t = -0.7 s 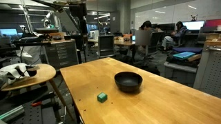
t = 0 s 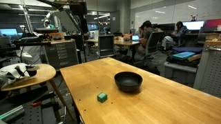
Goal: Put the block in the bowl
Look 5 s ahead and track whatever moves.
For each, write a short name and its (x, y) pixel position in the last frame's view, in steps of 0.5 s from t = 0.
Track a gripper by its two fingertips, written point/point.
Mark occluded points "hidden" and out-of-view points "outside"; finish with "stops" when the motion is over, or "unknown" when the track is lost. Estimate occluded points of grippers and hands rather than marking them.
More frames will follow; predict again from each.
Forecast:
green block: (102, 97) (102, 97) (102, 97) (102, 97) (102, 97) (102, 97) (102, 97) (102, 98) (103, 96) (107, 85) (116, 74)
gripper: (87, 40)/(84, 35) (85, 44)/(81, 39) (85, 56)/(77, 53) (91, 67)/(81, 64) (97, 77)/(86, 74) (103, 87)/(92, 83) (105, 96)/(94, 91) (106, 99)/(98, 95) (106, 99)/(101, 96) (111, 87)/(106, 86) (122, 71)/(116, 71)

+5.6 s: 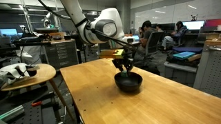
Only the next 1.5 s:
green block: (124, 74) (129, 81) (132, 84) (132, 84)
gripper: (129, 75)/(123, 74) (135, 82)/(129, 81) (139, 77)/(128, 74) (138, 62)/(125, 60)

